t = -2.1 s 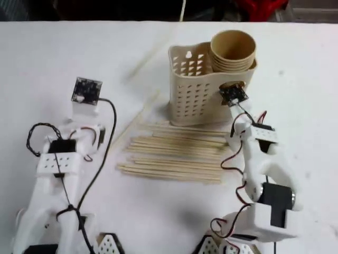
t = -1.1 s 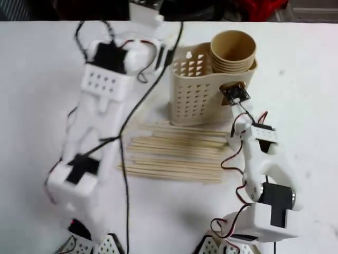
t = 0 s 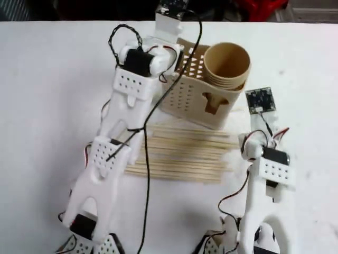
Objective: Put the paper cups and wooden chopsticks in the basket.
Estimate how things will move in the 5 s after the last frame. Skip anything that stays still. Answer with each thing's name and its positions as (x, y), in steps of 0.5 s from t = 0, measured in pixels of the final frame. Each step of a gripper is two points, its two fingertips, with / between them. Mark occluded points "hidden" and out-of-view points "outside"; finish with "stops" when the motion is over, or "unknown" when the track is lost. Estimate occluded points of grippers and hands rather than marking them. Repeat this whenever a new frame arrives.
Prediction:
beige plastic basket: (200, 85) (198, 68) (195, 59) (194, 63) (196, 82) (193, 105) (196, 113) (203, 103) (210, 89) (208, 91) (196, 79)
stack of brown paper cups: (224, 71) (224, 62) (216, 46) (213, 58) (216, 85) (214, 113) (218, 126) (214, 117) (228, 96) (229, 77) (215, 56)
wooden chopstick: (200, 112) (197, 105) (196, 105) (195, 105) hidden hidden hidden (202, 128) stops
left gripper: (174, 59)/(169, 57) (172, 47)/(167, 45) (164, 42)/(159, 41) (161, 51)/(157, 50) (163, 73)/(158, 72) (162, 96)/(157, 94) (167, 97)/(162, 95) (178, 80)/(174, 78) (183, 65)/(178, 62) (171, 63)/(162, 61) (147, 61)/(133, 55)
right gripper: (246, 139)/(251, 138) (247, 142)/(252, 142) (246, 145)/(251, 145) (246, 146)/(251, 146) (246, 146)/(251, 146) (246, 146)/(251, 146) (246, 146)/(251, 146) (246, 148)/(250, 147) (256, 148)/(261, 148) (261, 148)/(266, 148) (269, 152)/(274, 153)

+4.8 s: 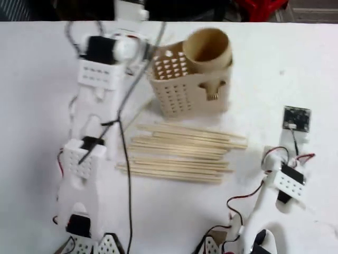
beige plastic basket: (191, 78) (203, 79) stops
stack of brown paper cups: (209, 56) (226, 55) stops
wooden chopstick: (149, 58) (149, 58) (149, 58) (145, 57) (140, 57) (135, 57) (102, 81) (101, 110) (110, 126) (110, 130) (110, 130)
left gripper: (149, 61)/(134, 56) (144, 61)/(132, 53) (138, 69)/(128, 60) (136, 68)/(128, 61) (134, 67)/(128, 62) (132, 66)/(128, 63) (100, 86)/(97, 83) (94, 118)/(91, 115) (104, 136)/(97, 130) (116, 125)/(106, 116) (130, 117)/(120, 110)
right gripper: (269, 150)/(274, 151) (270, 155)/(275, 156) (260, 165)/(265, 165) (260, 165)/(265, 165) (260, 165)/(265, 165) (260, 165)/(265, 165) (259, 166)/(264, 166) (261, 160)/(265, 160) (255, 151)/(260, 151) (245, 173)/(250, 171) (243, 179)/(248, 178)

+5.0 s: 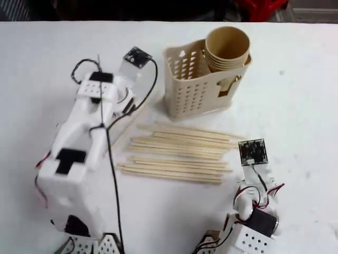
wooden chopstick: (110, 130) (114, 127) (140, 102) (166, 78) (192, 53) (195, 64) stops
left gripper: (130, 117)/(120, 110) (126, 114)/(123, 112) (151, 85)/(146, 83) (176, 56)/(170, 54) (200, 28)/(194, 25) (183, 23)/(171, 18) (139, 63)/(127, 56) (132, 125)/(121, 117) (138, 130)/(128, 122) (137, 125)/(130, 120) (134, 125)/(126, 119)

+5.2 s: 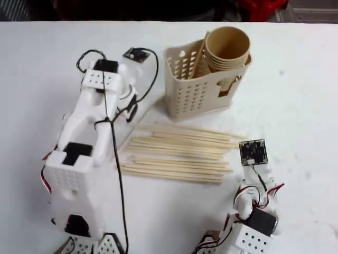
wooden chopstick: (136, 129) (137, 129) (137, 130) (138, 129) (135, 127) (125, 123) (124, 94) (144, 37) (189, 24) (193, 33) (192, 54)
left gripper: (133, 125)/(125, 119) (136, 133)/(128, 126) (140, 131)/(132, 125) (141, 132)/(133, 125) (137, 129)/(131, 125) (127, 125)/(123, 122) (125, 99)/(121, 97) (148, 44)/(142, 42) (193, 21)/(187, 19) (198, 31)/(192, 29) (181, 44)/(170, 39)

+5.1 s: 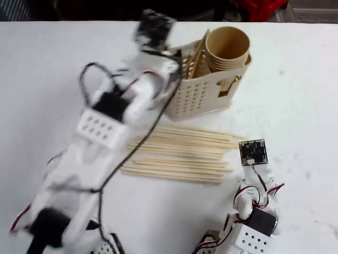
wooden chopstick: (177, 161) (177, 161) (177, 161) (177, 160) (176, 159) (179, 154) (193, 123) (199, 49) (194, 48) (186, 64) (178, 70)
left gripper: (176, 47)/(164, 41) (113, 92)/(103, 90) (87, 110)/(78, 109) (87, 111)/(78, 110) (87, 111)/(78, 110) (89, 112)/(80, 111) stops
right gripper: (243, 179)/(248, 178) (235, 173)/(240, 171) (216, 168)/(220, 165) (189, 164)/(191, 159) (167, 161)/(169, 154) (169, 152)/(171, 149) (177, 106)/(181, 103) (188, 7)/(193, 6) (192, 11)/(199, 11) (186, 50)/(203, 49) (167, 127)/(176, 119)

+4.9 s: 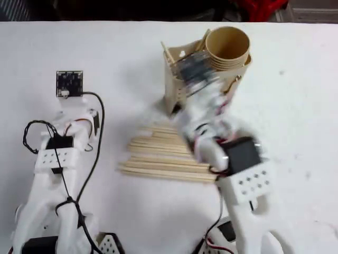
wooden chopstick: (175, 152) (175, 152) (175, 152) (175, 152) (176, 155) (179, 159) (180, 159) (180, 159) (180, 159) (179, 157) (178, 156)
right gripper: (176, 107)/(187, 102) (158, 154)/(162, 145) (158, 158)/(161, 150) (158, 155)/(160, 150) (161, 149)/(162, 146) (178, 91)/(181, 89) (179, 68)/(183, 64) (164, 144)/(168, 136) (161, 161)/(166, 151) (163, 155)/(165, 151) (164, 151)/(166, 148)

